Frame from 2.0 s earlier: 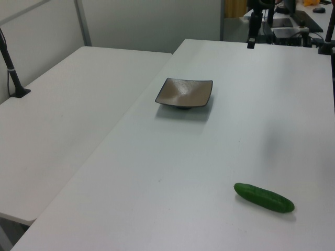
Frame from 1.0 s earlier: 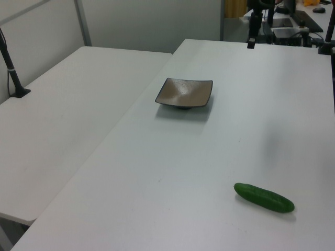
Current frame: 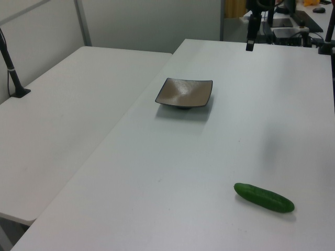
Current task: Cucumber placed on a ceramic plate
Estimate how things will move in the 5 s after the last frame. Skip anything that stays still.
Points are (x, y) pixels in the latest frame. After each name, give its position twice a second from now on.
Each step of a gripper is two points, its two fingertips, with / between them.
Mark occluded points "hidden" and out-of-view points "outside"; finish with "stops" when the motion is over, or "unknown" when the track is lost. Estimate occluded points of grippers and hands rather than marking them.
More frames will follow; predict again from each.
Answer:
green cucumber: (264, 198) (264, 198) (264, 198) (264, 198) (264, 198) (264, 198) (264, 198) (264, 198) (264, 199) (264, 203) (258, 178)
gripper: (252, 42)/(249, 51) (253, 52)/(247, 62) (259, 71)/(251, 83) (270, 95)/(265, 111) (270, 130)/(266, 150) (265, 162)/(261, 183) (269, 181)/(266, 203) (267, 189)/(265, 212) (267, 192)/(264, 214) (266, 200)/(265, 210) (261, 183)/(259, 193)

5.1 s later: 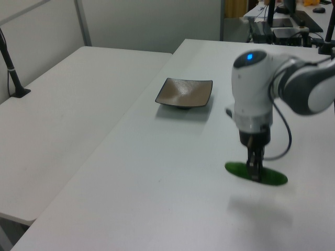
green cucumber: (256, 174) (257, 120) (269, 79) (259, 67) (228, 63) (202, 62) (184, 79) (180, 89) (180, 92) stops
gripper: (259, 175)/(257, 185) (259, 120)/(257, 127) (270, 79)/(269, 85) (264, 69)/(265, 72) (229, 65)/(228, 69) (204, 60)/(201, 64) (185, 80)/(182, 85) (180, 87)/(177, 92) (182, 71)/(175, 82) (206, 40)/(199, 49) (253, 18)/(243, 24)

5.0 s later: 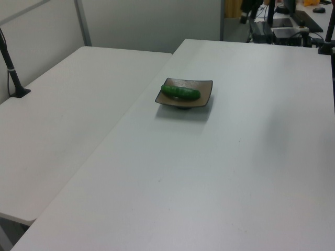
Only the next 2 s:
gripper: (252, 19)/(243, 24) (270, 20)/(261, 25) (267, 30)/(259, 36) (253, 35)/(248, 43) unknown

